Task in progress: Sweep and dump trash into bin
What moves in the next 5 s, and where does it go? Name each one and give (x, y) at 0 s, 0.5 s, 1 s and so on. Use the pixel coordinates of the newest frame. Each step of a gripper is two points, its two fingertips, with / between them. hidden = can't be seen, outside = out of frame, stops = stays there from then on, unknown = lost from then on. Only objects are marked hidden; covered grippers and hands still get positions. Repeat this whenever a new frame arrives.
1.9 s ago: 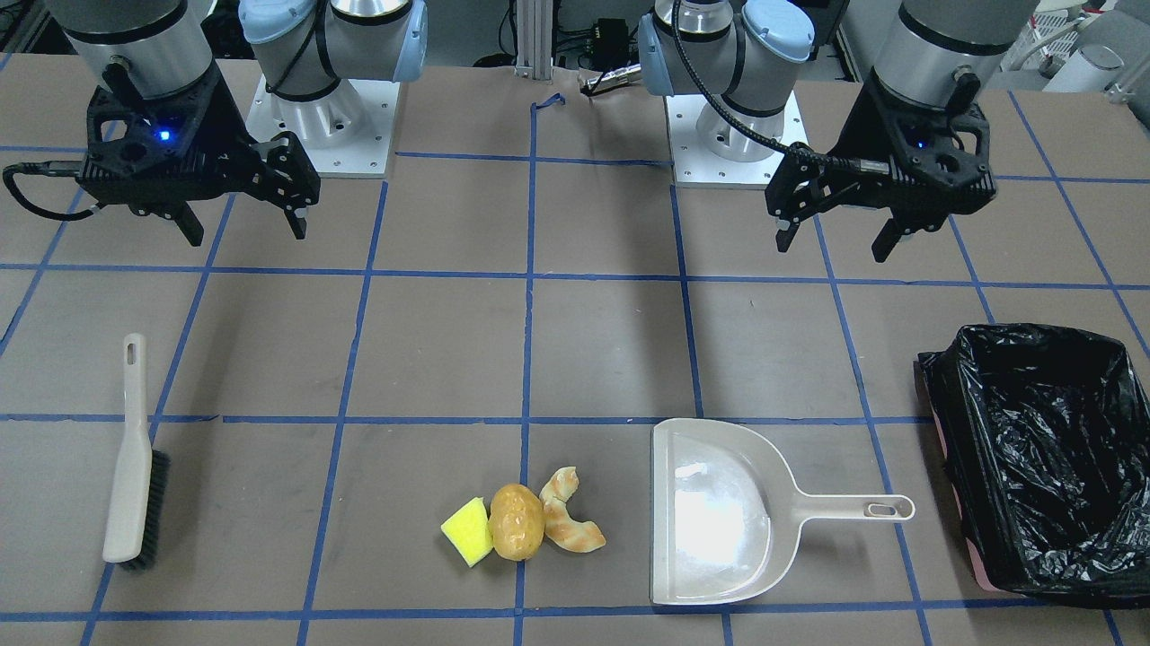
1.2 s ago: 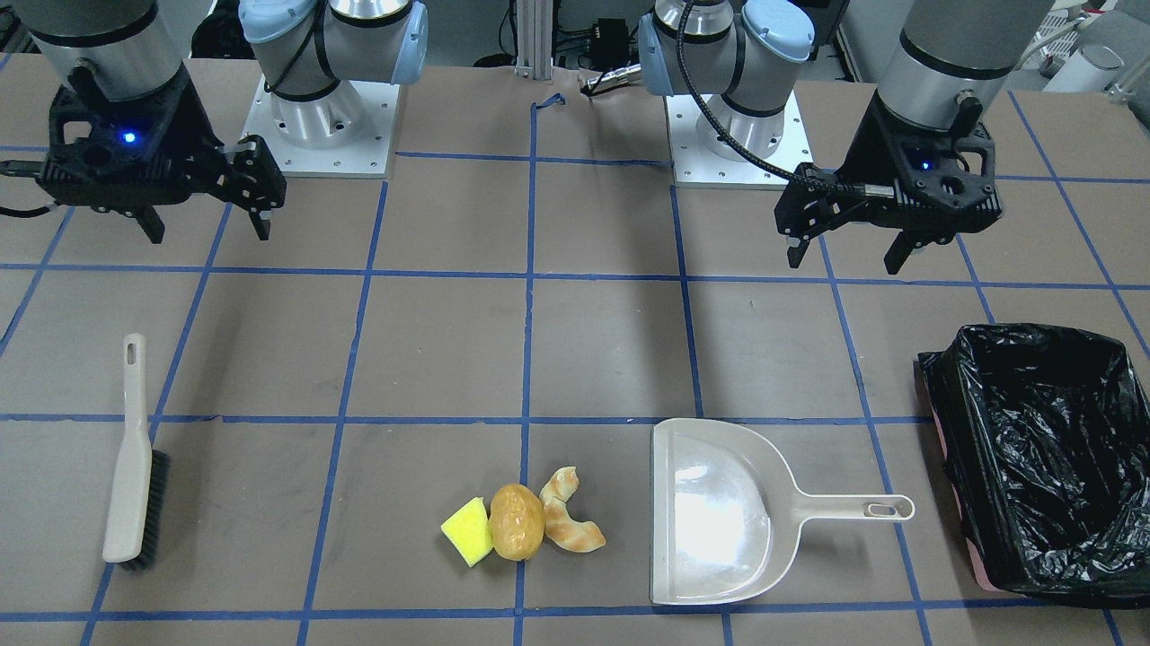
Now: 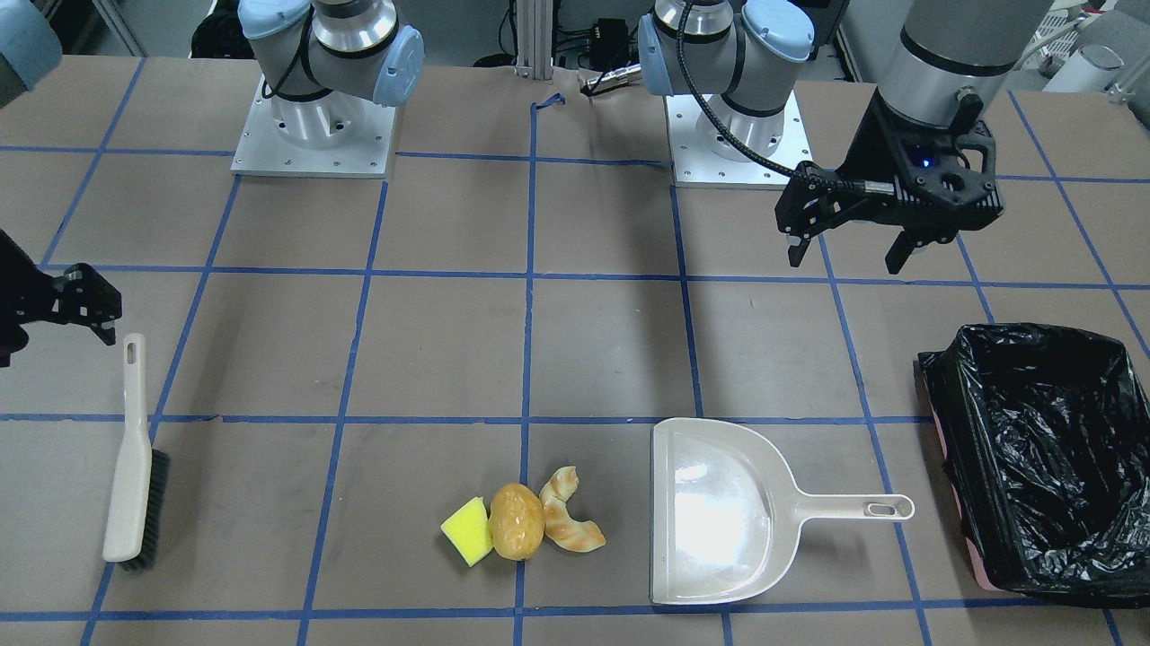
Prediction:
white hand brush with dark bristles: (133, 470) (133, 470) (133, 470) (133, 470) (133, 470) (133, 470) (146, 466) (161, 463) (205, 468) (250, 473) (295, 477)
robot's left gripper: (882, 272)/(793, 265) (876, 274)/(789, 267) (872, 277)/(785, 271) (868, 279)/(782, 272) (868, 278)/(782, 270) (868, 279)/(782, 271) (868, 280)/(781, 272) (871, 283)/(784, 275) (901, 334)/(812, 311) (917, 421)/(858, 373) (926, 506)/(886, 430)
robot's right gripper: (110, 340)/(13, 359) (134, 377)/(50, 397) (153, 385)/(76, 404) (170, 378)/(97, 396) (174, 374)/(115, 390) (177, 371)/(127, 384) (165, 376)/(145, 381) (166, 371)/(146, 376) (182, 372)/(162, 375) (261, 382)/(240, 383) (319, 383)/(298, 384)

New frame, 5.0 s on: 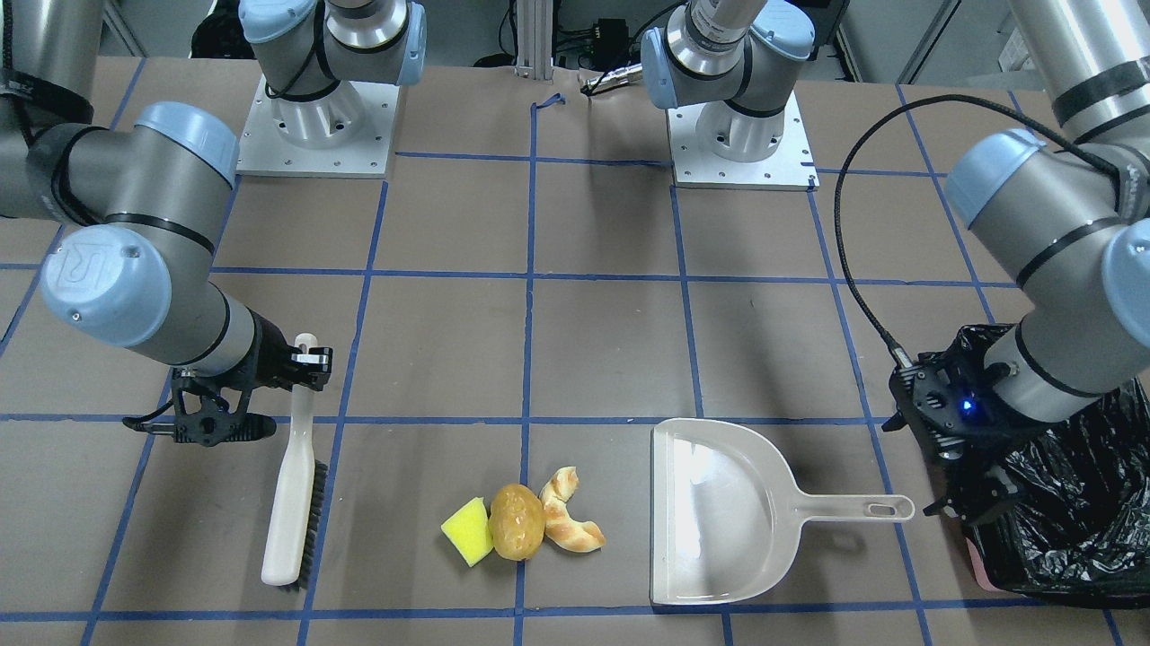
white hand brush with dark bristles: (295, 477) (329, 479) (354, 483) (379, 487) (400, 490) (418, 489) (436, 489) (455, 491) (473, 493) (519, 497) (562, 497)
yellow and green sponge: (467, 531) (467, 531) (467, 531) (467, 531) (467, 531) (467, 531) (474, 532) (490, 535) (506, 538) (551, 538) (595, 537)
golden-brown potato: (516, 522) (516, 522) (516, 522) (516, 522) (516, 522) (516, 522) (521, 522) (534, 523) (547, 524) (574, 500) (611, 485)
curved bread piece: (566, 515) (566, 515) (566, 515) (566, 515) (566, 515) (566, 515) (571, 514) (582, 511) (592, 508) (616, 496) (658, 491)
robot's left gripper: (926, 506)/(886, 430) (902, 531)/(883, 455) (881, 534)/(865, 460) (865, 533)/(851, 463) (858, 528)/(847, 470) (852, 518)/(846, 485) (852, 518)/(847, 492) (848, 520)/(843, 494) stops
robot's right gripper: (319, 383)/(298, 384) (349, 383)/(329, 383) (384, 393)/(364, 393) (407, 399)/(387, 399) (420, 396)/(400, 396) (440, 396)/(421, 395) (458, 394)/(439, 394) (473, 396)/(454, 396) (501, 404)/(483, 402) (548, 411)/(529, 409) (586, 409)/(568, 406)

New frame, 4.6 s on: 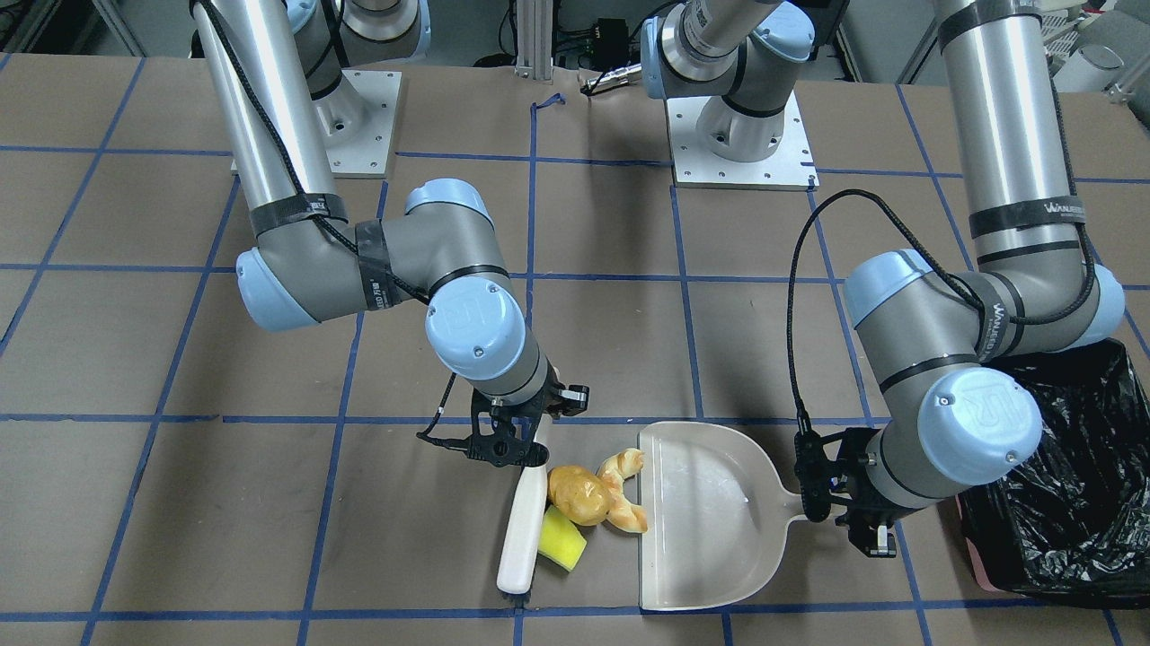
white hand brush with dark bristles: (526, 497) (569, 497) (602, 498) (619, 499) (635, 500) (654, 490) (673, 477) (588, 480) (490, 484) (388, 489) (260, 494)
white plastic dustpan: (730, 513) (730, 513) (730, 513) (730, 513) (730, 513) (730, 513) (730, 513) (739, 514) (750, 516) (766, 515) (816, 503)
yellow and green sponge: (559, 538) (602, 536) (635, 535) (650, 538) (664, 540) (668, 534) (670, 527) (680, 525) (691, 523) (707, 521) (767, 508)
golden-brown potato: (579, 495) (617, 483) (649, 475) (664, 475) (680, 474) (680, 472) (676, 470) (685, 472) (695, 474) (710, 473) (763, 453)
curved bread piece: (620, 493) (665, 490) (699, 487) (711, 484) (722, 481) (723, 481) (722, 481) (732, 482) (742, 483) (756, 483) (805, 465)
robot's left gripper: (839, 520)/(835, 494) (839, 520)/(835, 494) (839, 520)/(835, 494) (840, 519)/(836, 493) (840, 518)/(836, 492) (840, 518)/(836, 492) (838, 517)/(834, 491) (837, 517)/(833, 491) (855, 519)/(850, 492) (877, 519)/(870, 492) (920, 500)/(910, 473)
robot's right gripper: (555, 411)/(536, 409) (593, 408)/(575, 406) (638, 404)/(619, 401) (679, 399)/(661, 397) (674, 405)/(655, 402) (667, 403)/(647, 399) (706, 386)/(686, 382) (717, 377)/(697, 373) (603, 385)/(583, 379) (438, 387)/(416, 382) (293, 402)/(271, 400)

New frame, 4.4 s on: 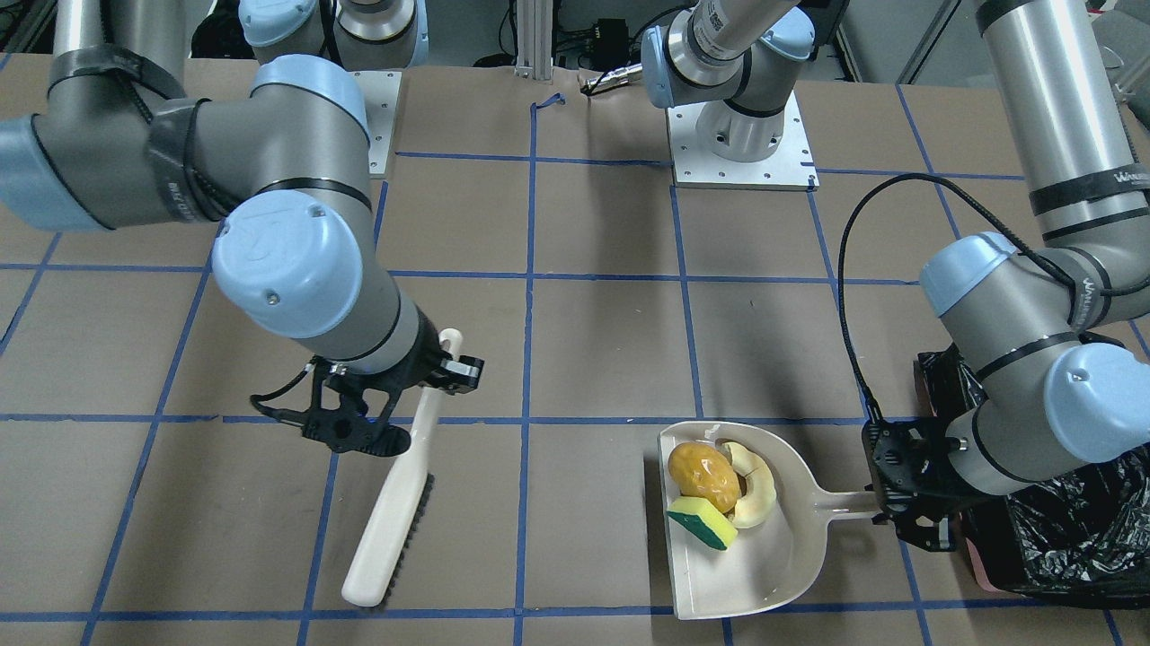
white hand brush with dark bristles: (402, 488) (274, 494) (152, 499) (141, 496) (130, 494) (119, 492) (128, 486) (129, 484) (132, 484) stops
white plastic dustpan: (760, 517) (811, 505) (863, 492) (933, 467) (1004, 442) (1075, 416) (1118, 399) (1136, 390) (1137, 379) (1145, 374) (1148, 371)
yellow and green sponge: (701, 522) (761, 509) (822, 496) (901, 473) (981, 450) (1060, 427) (1112, 407) (1124, 396) (1120, 385) stops
golden-brown potato: (704, 476) (757, 455) (811, 435) (882, 414) (953, 393) (1024, 371) (1076, 356) (1095, 346) (1098, 336) (1107, 332) (1110, 334)
curved bread piece: (751, 484) (800, 467) (850, 449) (918, 426) (987, 403) (1055, 380) (1104, 363) (1124, 353) (1127, 343) (1134, 338) (1137, 337)
robot's left gripper: (874, 519)/(868, 493) (913, 503)/(904, 476) (973, 471)/(960, 443) (1026, 440)/(1010, 414) (1104, 399)/(1085, 374) outside/(1144, 339) outside outside outside outside outside
robot's right gripper: (456, 384)/(434, 380) (308, 402)/(286, 400) (195, 398)/(173, 397) (166, 405)/(146, 404) (154, 400)/(133, 401) (151, 396)/(130, 396) (160, 393)/(139, 393) (161, 392)/(141, 392) (169, 394)/(127, 394) (165, 398)/(90, 397) (116, 378)/(27, 376)

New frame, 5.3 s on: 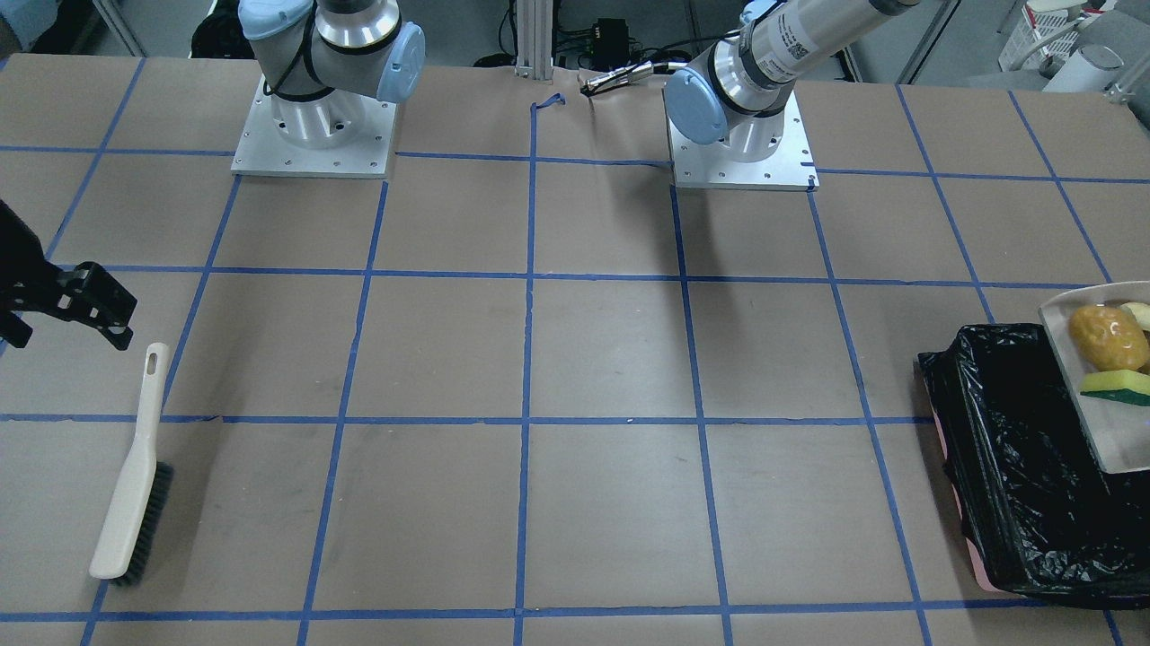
white plastic dustpan: (1148, 371) (1148, 373) (1148, 376) (1142, 380) (1130, 387) (1105, 397) (1035, 421) (921, 472) (806, 523) (768, 500) (746, 490)
yellow and green sponge: (1118, 388) (1114, 396) (1067, 426) (1037, 447) (1031, 455) (1026, 461) hidden hidden hidden hidden hidden
golden-brown potato: (1109, 337) (1115, 344) (1043, 380) (997, 399) (987, 395) (979, 393) hidden hidden (979, 393) hidden hidden
curved bread piece: (1136, 339) (1140, 346) (1125, 367) (1091, 392) (1041, 420) (1004, 440) hidden hidden hidden hidden hidden
robot's left gripper: outside outside outside outside outside outside outside (1056, 453)/(1040, 423) (935, 506)/(922, 478) (879, 505)/(874, 478) (856, 501)/(853, 476)
robot's right gripper: (129, 345)/(36, 342) (267, 324)/(174, 328) (301, 306)/(208, 314) (298, 288)/(201, 296) (298, 283)/(201, 291) stops

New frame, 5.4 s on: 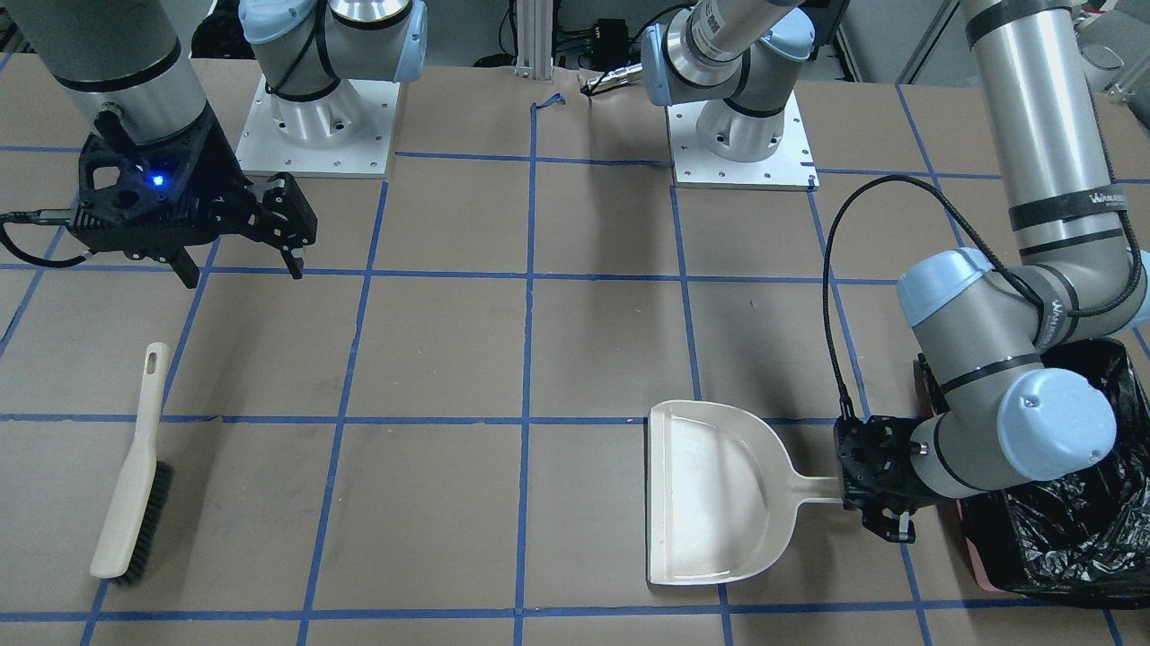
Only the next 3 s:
robot's left gripper: (846, 505)/(843, 478) (865, 522)/(854, 457) (875, 480)/(840, 401) (859, 400)/(781, 338) (856, 315)/(762, 292) (859, 270)/(768, 262) (853, 255)/(762, 245)

